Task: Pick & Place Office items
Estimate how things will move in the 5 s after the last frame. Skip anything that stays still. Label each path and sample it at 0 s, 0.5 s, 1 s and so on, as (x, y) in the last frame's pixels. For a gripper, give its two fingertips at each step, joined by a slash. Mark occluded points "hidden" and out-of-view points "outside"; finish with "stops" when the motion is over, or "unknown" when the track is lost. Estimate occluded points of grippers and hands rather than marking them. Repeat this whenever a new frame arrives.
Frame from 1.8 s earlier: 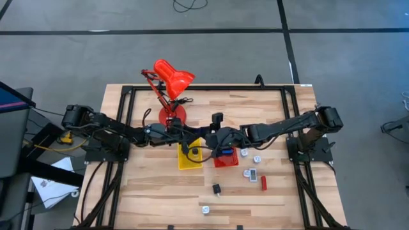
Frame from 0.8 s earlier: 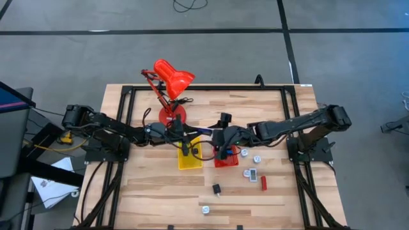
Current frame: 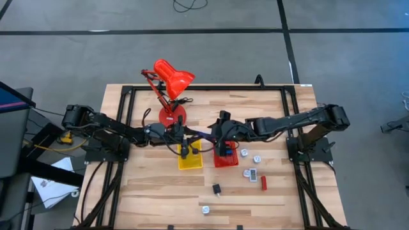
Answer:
dark blue marker: (203, 134) (203, 134) (216, 146) (222, 147) stops
robot's left gripper: (203, 134)/(203, 137) (203, 134)/(203, 137) (197, 130)/(198, 140) (185, 126)/(187, 138) stops
robot's right gripper: (206, 139)/(208, 128) (207, 136)/(207, 134) (217, 142)/(217, 139) (225, 153)/(225, 151) (225, 157)/(225, 155) stops

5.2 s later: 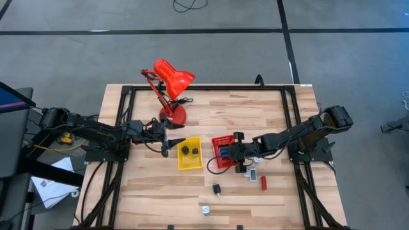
robot's left gripper: (185, 127)/(186, 138) (185, 127)/(186, 138) (186, 131)/(186, 142) (189, 138)/(188, 151) (189, 138)/(188, 151) (189, 138)/(188, 151) (189, 139)/(188, 151) (189, 138)/(188, 151) (180, 140)/(179, 151) (190, 148)/(188, 160) (197, 146)/(197, 158)
robot's right gripper: (228, 156)/(228, 151) (248, 154)/(251, 148) (256, 161)/(263, 150) (254, 160)/(262, 151) (254, 161)/(264, 154) (253, 161)/(262, 155) (256, 160)/(260, 158) (259, 152)/(263, 148) (226, 156)/(227, 151) (212, 155)/(213, 149) (205, 155)/(205, 150)

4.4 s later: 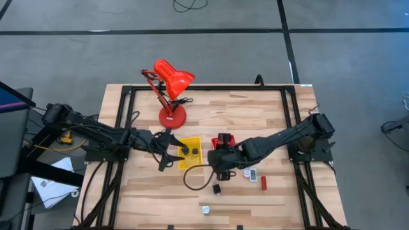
ink bottle with white cap: hidden hidden hidden (197, 152) (197, 151) (196, 152) (196, 153) (196, 155) (193, 160) (191, 160) (189, 160)
robot's left gripper: (187, 147)/(185, 159) (197, 149)/(196, 161) (198, 146)/(197, 158) (198, 148)/(197, 160) (198, 147)/(197, 159) (198, 150)/(197, 157) (197, 150)/(197, 156) (198, 151)/(197, 157) (195, 156)/(193, 163) (193, 156)/(191, 163) (191, 157)/(189, 164)
robot's right gripper: (213, 157)/(213, 152) (207, 156)/(207, 150) (198, 155)/(198, 149) (201, 156)/(201, 150) (199, 156)/(199, 151) (199, 156)/(199, 150) (199, 157)/(199, 150) (209, 160)/(210, 147) (209, 162)/(208, 150) (196, 157)/(194, 148) (196, 163)/(191, 152)

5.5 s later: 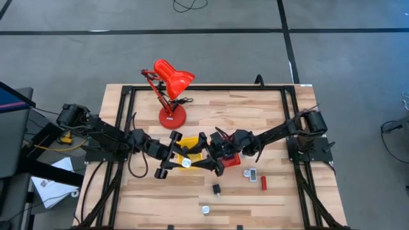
robot's right gripper: (190, 163)/(185, 152) (190, 164)/(184, 153) (192, 170)/(185, 159) (191, 167)/(185, 156) (192, 170)/(185, 159) (189, 167)/(185, 161) (192, 168)/(186, 160) (194, 167)/(185, 155) (193, 167)/(185, 156) stops

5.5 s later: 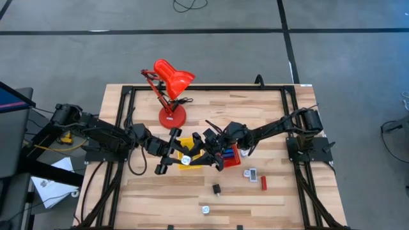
robot's right gripper: (190, 165)/(185, 160) (190, 166)/(186, 161) (189, 166)/(186, 163) (188, 168)/(188, 166) (188, 166)/(188, 165) (187, 164)/(187, 163) (188, 167)/(188, 166) (189, 171)/(189, 170) (188, 168)/(188, 167) (189, 171)/(189, 169) (206, 168)/(204, 162)

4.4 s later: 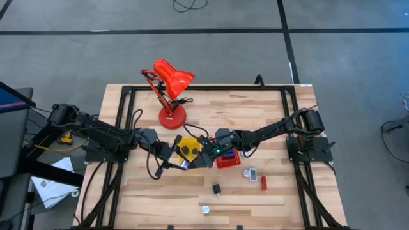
ink bottle with white cap: (185, 165) (188, 158) (192, 158) (194, 159) (194, 159) hidden hidden hidden hidden (187, 157) hidden
robot's left gripper: (190, 162)/(187, 169) (191, 160)/(188, 166) (194, 156)/(193, 162) (196, 157)/(195, 162) (193, 157)/(192, 163) (188, 158)/(188, 163) (189, 157)/(188, 164) (189, 156)/(189, 164) stops
robot's right gripper: (188, 170)/(189, 168) (201, 173)/(199, 168) (225, 153)/(223, 144) (226, 150)/(225, 141) stops

